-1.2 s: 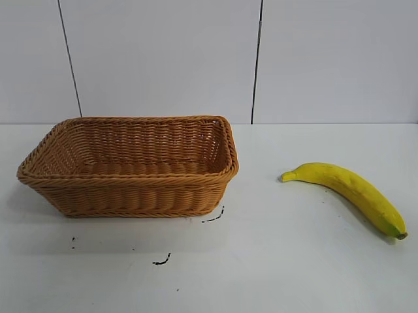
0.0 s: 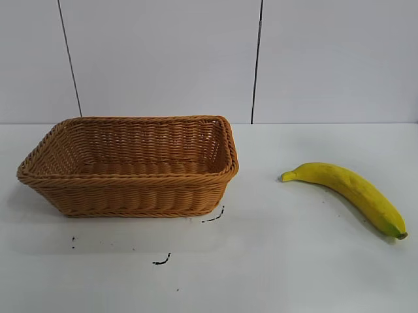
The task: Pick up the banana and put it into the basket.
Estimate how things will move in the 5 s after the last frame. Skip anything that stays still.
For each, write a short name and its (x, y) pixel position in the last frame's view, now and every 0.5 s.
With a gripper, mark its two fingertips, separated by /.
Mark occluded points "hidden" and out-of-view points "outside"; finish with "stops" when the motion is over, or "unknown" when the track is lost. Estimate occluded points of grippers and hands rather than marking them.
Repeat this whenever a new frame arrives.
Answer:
yellow banana: (351, 189) (351, 189) (351, 189) (351, 189) (347, 190) (355, 160) (344, 101) (257, 57) (163, 75) (129, 130) (140, 156)
black robot gripper: outside (378, 127)/(411, 116) (333, 155)/(387, 143) (318, 196)/(368, 183) (327, 201)/(364, 189) (348, 173)/(373, 161) (336, 116)/(364, 102) (250, 73)/(277, 57) (158, 92)/(179, 77) (121, 142)/(138, 133) (124, 139)/(149, 128)

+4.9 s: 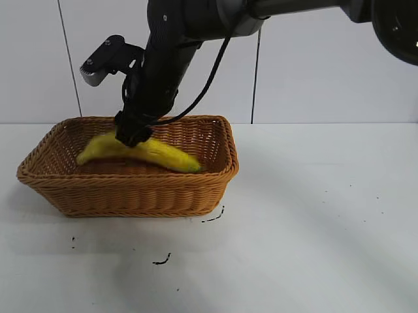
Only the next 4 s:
yellow banana: (138, 152) (145, 167) stops
black robot gripper: (127, 145)/(142, 138) (122, 120)/(172, 99) (229, 90)/(283, 88) (316, 87)/(373, 90) (348, 120)/(415, 125) (404, 139)/(417, 146) outside outside outside

